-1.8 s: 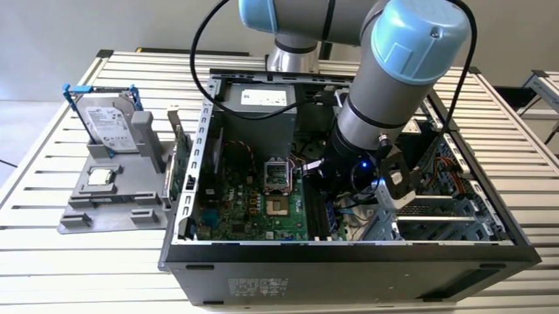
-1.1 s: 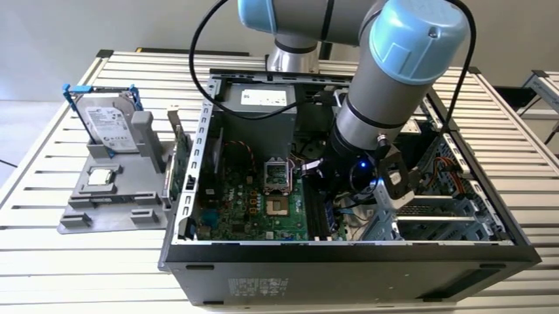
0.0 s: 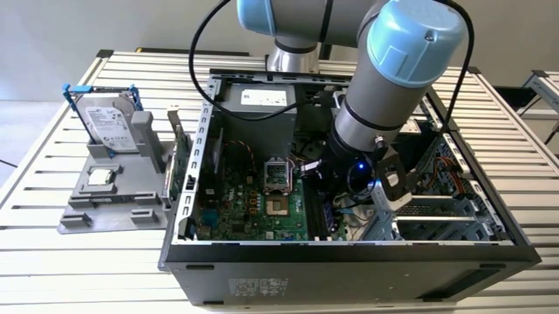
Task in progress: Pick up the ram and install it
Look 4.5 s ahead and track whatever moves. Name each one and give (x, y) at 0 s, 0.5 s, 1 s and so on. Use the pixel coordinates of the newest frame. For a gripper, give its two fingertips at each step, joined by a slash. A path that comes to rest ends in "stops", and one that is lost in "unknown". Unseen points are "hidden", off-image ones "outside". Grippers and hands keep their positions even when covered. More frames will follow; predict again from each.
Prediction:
gripper: (326, 199)/(326, 199) (326, 199)/(326, 199) (326, 200)/(326, 200) (326, 200)/(326, 200) (351, 197)/(304, 195) (351, 197)/(304, 196) (352, 195)/(304, 193) (355, 189)/(306, 187) (358, 182)/(308, 180) (359, 180)/(308, 178)

